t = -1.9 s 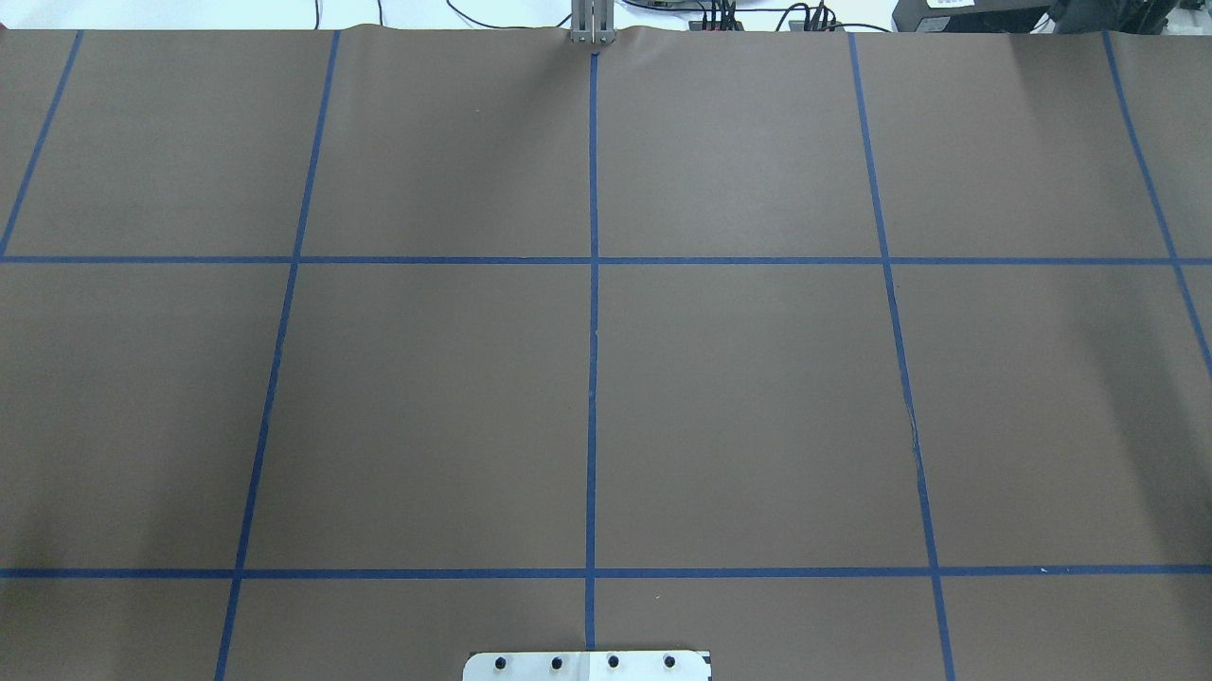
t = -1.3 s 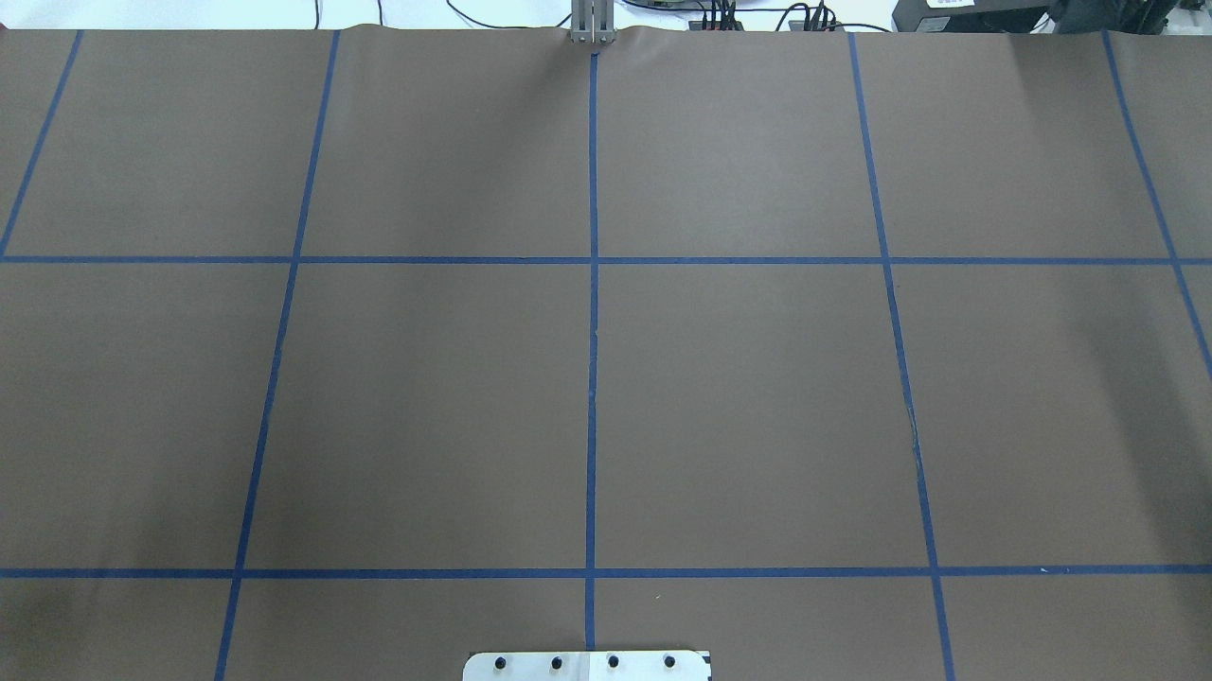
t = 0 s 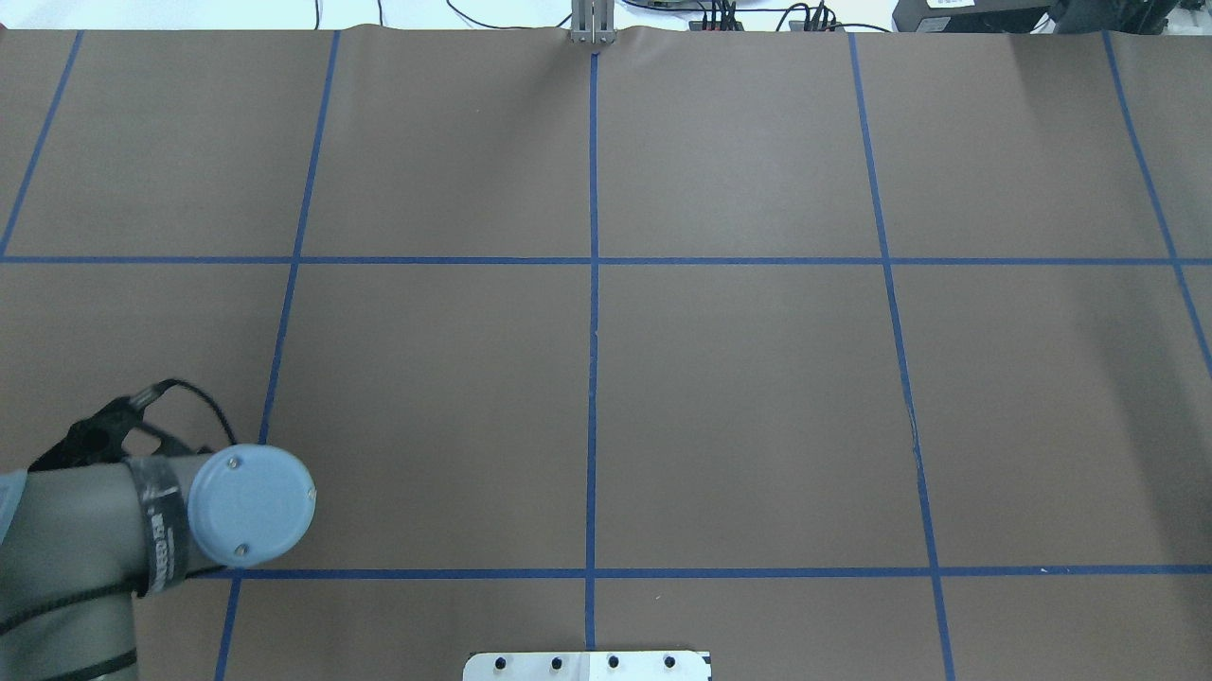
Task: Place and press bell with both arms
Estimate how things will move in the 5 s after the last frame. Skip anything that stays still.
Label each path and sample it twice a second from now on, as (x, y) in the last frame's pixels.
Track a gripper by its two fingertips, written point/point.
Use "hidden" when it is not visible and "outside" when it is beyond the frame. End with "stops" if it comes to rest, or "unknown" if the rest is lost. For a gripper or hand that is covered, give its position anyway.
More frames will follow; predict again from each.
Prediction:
light blue call bell: hidden (297, 306) (368, 291) (466, 281) (559, 280) (596, 284) (611, 289) stops
robot's left gripper: (79, 572)/(133, 520) (216, 359)/(275, 333) (344, 277)/(401, 269) (452, 262)/(503, 266) (550, 269)/(596, 277) (577, 272)/(621, 280) (587, 269)/(632, 277) (583, 257)/(648, 268) (565, 196)/(631, 208) (428, 139)/(492, 156) (262, 117)/(327, 136)
robot's right gripper: outside outside outside outside outside outside outside outside outside (1067, 193)/(1137, 195) (836, 202)/(912, 213)

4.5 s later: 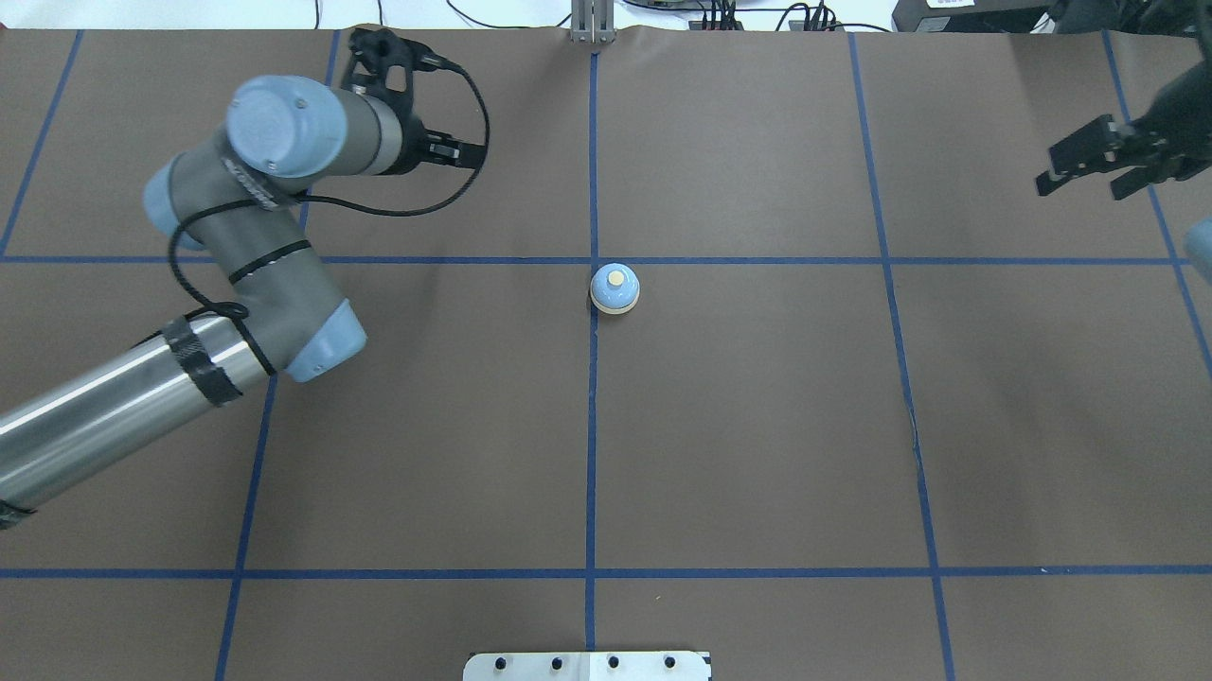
robot's left gripper: (411, 137)/(475, 154) (249, 117)/(314, 135) (35, 154)/(112, 185) outside outside outside outside outside outside outside outside
robot's right gripper: (1045, 192)/(1115, 195) (818, 205)/(893, 216) (686, 226)/(761, 235) (616, 237)/(676, 242) (598, 253)/(636, 256) (610, 269)/(610, 269) (613, 274)/(613, 274) (620, 275)/(620, 275) (623, 274)/(623, 274) (628, 237)/(634, 238) (737, 204)/(791, 203)

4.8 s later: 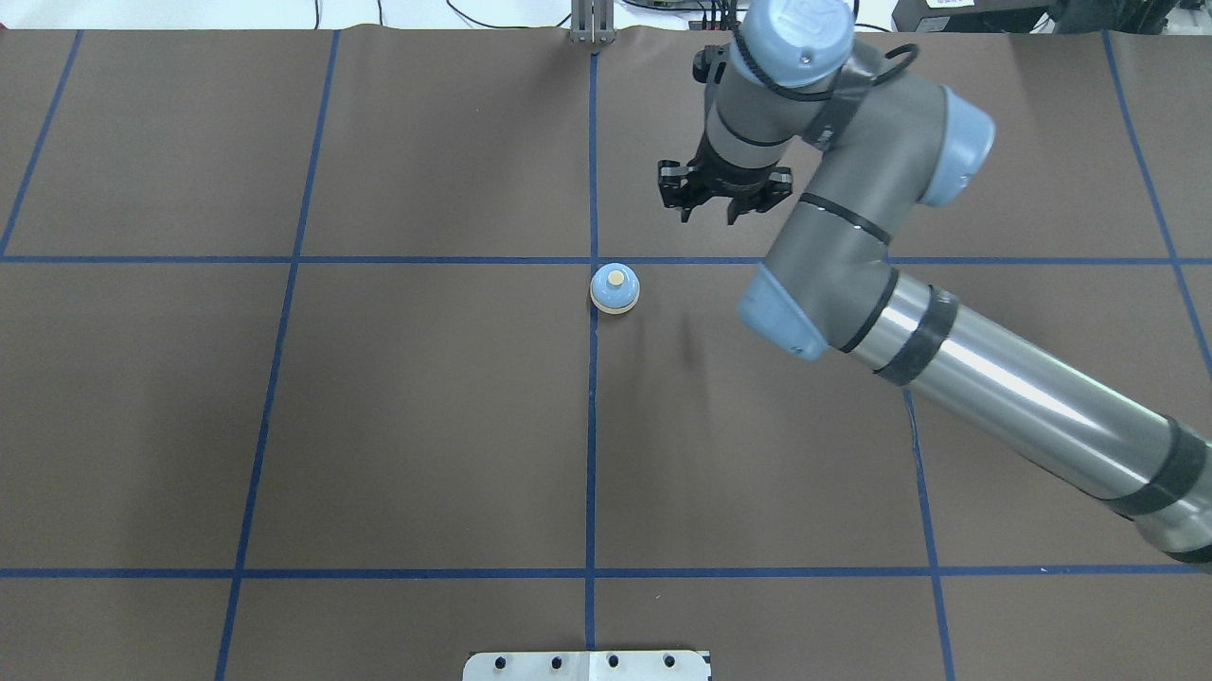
robot's right gripper: (683, 217)/(716, 219) (858, 180)/(930, 171) (1119, 188)/(1190, 170) outside outside outside outside outside outside outside outside

